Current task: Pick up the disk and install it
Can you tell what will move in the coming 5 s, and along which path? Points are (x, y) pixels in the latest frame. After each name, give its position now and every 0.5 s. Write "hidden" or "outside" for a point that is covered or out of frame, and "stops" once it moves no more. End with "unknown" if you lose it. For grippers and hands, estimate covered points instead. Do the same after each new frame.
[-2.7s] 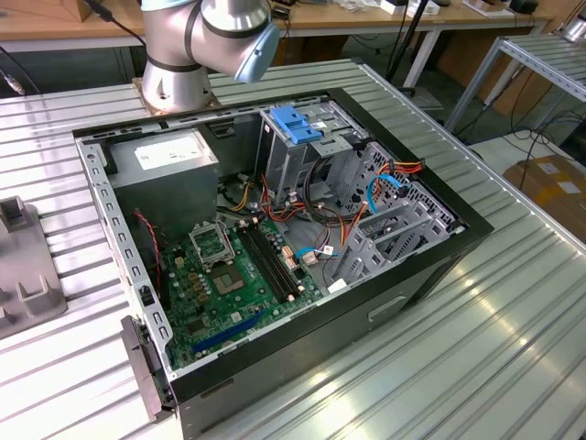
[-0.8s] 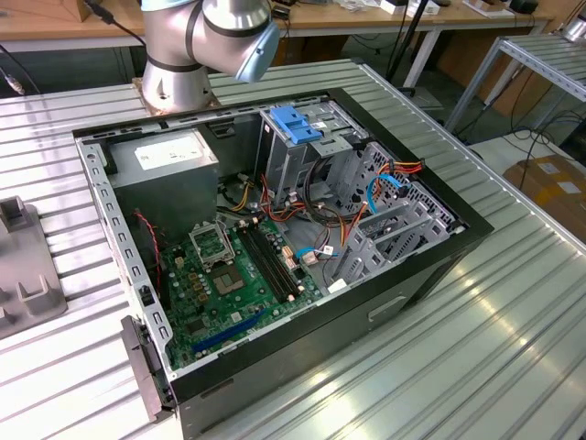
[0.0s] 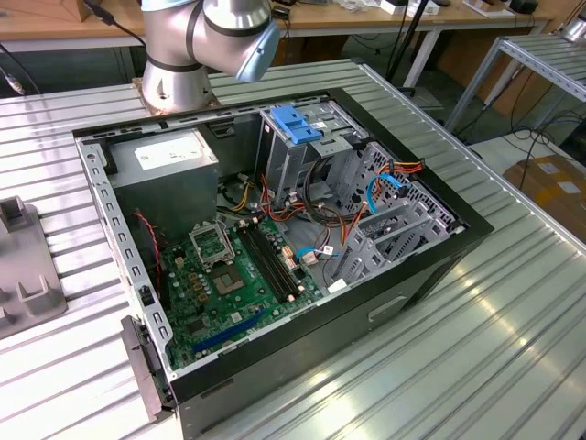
hard disk in blue caddy: hidden hidden hidden (1, 215) (3, 210) (4, 207) (6, 205) (7, 202) (9, 198) (11, 194) (12, 192)

